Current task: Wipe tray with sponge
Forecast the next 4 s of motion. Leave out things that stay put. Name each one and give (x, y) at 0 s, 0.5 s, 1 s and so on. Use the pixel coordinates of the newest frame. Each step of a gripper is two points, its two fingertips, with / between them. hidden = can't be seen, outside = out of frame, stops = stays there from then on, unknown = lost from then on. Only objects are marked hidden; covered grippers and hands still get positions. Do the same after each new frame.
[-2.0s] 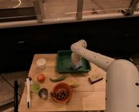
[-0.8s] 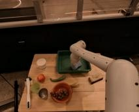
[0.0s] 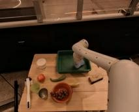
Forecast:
blue sponge: (79, 64) (77, 62) (74, 64) (77, 63) (76, 63) (74, 63) (76, 62) (78, 61) (78, 61)
robot's right gripper: (76, 64)/(76, 63) (76, 61)/(75, 60) (70, 64)/(70, 63) (74, 64)/(73, 63) (74, 61)/(74, 61) (71, 64)/(70, 64) (76, 63)/(76, 62) (76, 61)/(75, 60) (76, 61)/(75, 60)

